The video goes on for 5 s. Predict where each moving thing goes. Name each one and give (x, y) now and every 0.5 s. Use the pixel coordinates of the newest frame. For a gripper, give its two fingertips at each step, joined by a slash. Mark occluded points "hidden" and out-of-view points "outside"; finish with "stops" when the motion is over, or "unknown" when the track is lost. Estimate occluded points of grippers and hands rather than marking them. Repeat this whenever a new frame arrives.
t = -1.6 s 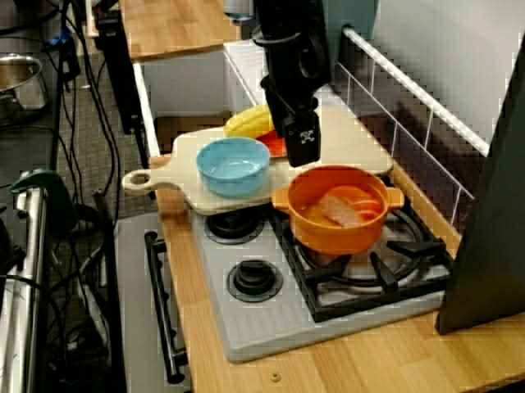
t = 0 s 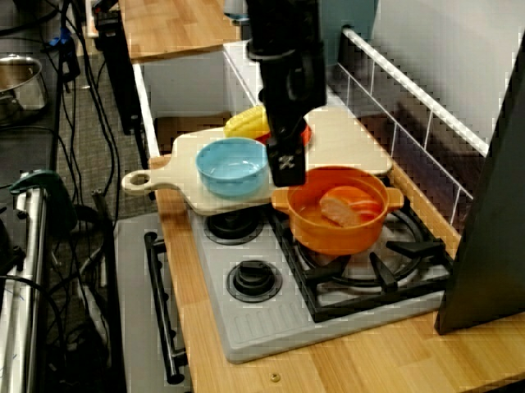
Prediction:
light blue bowl: (233, 166) (233, 166) (233, 166) (232, 167) (232, 167) (231, 168) (231, 168) (230, 167) (225, 165) (214, 159) (203, 151)
black robot gripper: (290, 184)/(285, 170) (258, 202)/(255, 189) (227, 219)/(225, 209) (223, 226)/(220, 216) (235, 225)/(233, 216) (248, 225)/(245, 215) (256, 212)/(253, 203) (257, 194)/(254, 186) (254, 185)/(251, 178) (245, 175)/(243, 168) (242, 159)/(239, 152)

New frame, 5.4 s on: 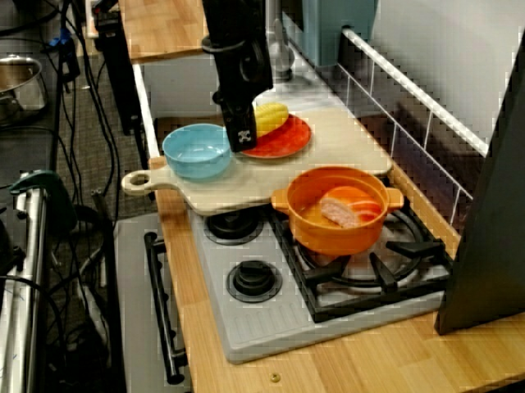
light blue bowl: (199, 151) (199, 151) (199, 151) (199, 151) (199, 151) (199, 151) (199, 151) (199, 151) (199, 151) (198, 150) (210, 136)
black robot gripper: (244, 150)/(241, 142) (250, 145)/(246, 138) (245, 158)/(231, 135) (242, 157)/(220, 130) (231, 154)/(211, 129) (221, 153)/(200, 129) (223, 160)/(202, 136) (226, 167)/(205, 143) (228, 174)/(209, 151) (227, 172)/(213, 155) (236, 157)/(224, 142)

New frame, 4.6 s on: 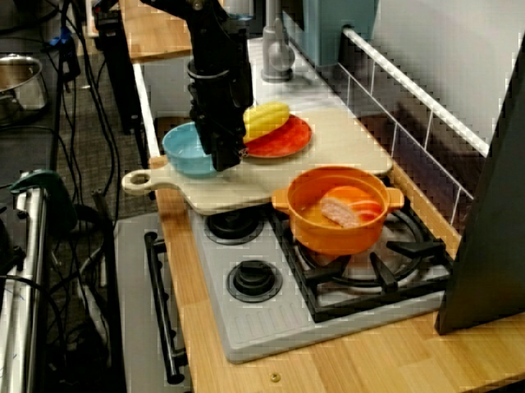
light blue bowl: (198, 148) (213, 134) (229, 119) (244, 115) (263, 118) (285, 124) (307, 130) (326, 137) (333, 140) (338, 140) (340, 138)
yellow corn cob: (258, 122) (263, 122) (268, 122) (270, 122) (271, 122) hidden hidden (271, 122) stops
black robot gripper: (226, 169)/(214, 153) (238, 154)/(226, 139) (250, 139)/(239, 124) (264, 135)/(253, 120) (283, 138)/(271, 124) (307, 144)/(294, 130) (330, 151)/(317, 136) (350, 156)/(334, 142) (358, 156)/(331, 142) (356, 162)/(319, 143) (350, 151)/(316, 132)

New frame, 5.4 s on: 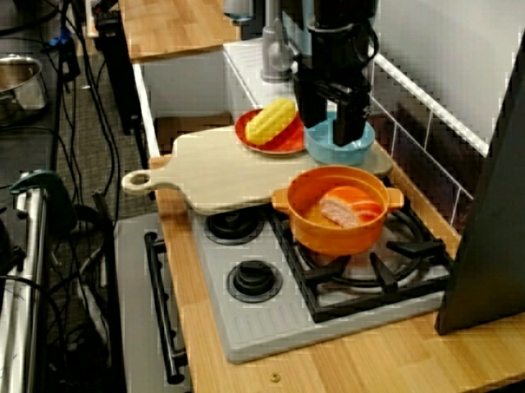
black robot gripper: (347, 144)/(313, 125) (329, 126)/(295, 110) (304, 121)/(272, 106) (288, 114)/(257, 102) (280, 111)/(249, 99) (278, 109)/(246, 97) (278, 106)/(245, 94) (281, 112)/(248, 100) (283, 118)/(251, 106) (285, 125)/(253, 112) (286, 132)/(254, 117)

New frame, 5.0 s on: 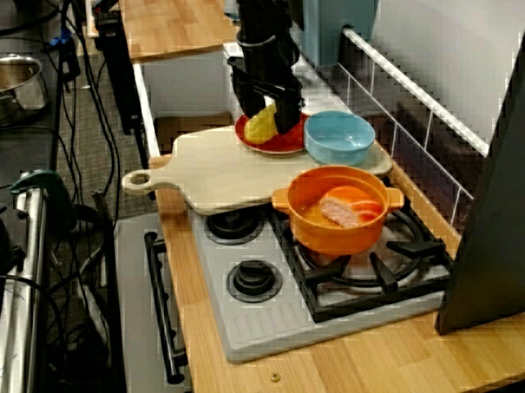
yellow corn cob: (270, 121) (268, 121) (268, 114) (274, 103) (284, 88) (298, 90) (314, 104) (317, 110) (319, 113) (318, 123) (321, 127)
black robot gripper: (286, 132)/(254, 117) (281, 130)/(256, 114) (281, 123)/(256, 107) (287, 111)/(261, 96) (296, 96)/(269, 80) (310, 97)/(282, 80) (327, 113)/(299, 96) (330, 119)/(302, 100) (333, 123)/(305, 104) (332, 133)/(304, 114) (331, 135)/(302, 116)

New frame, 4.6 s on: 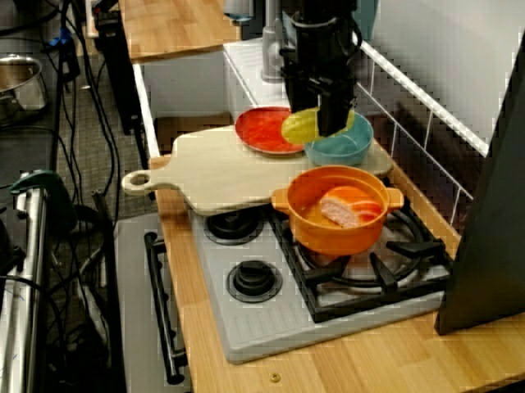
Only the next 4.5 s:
yellow corn cob: (317, 124) (322, 128) (327, 131) stops

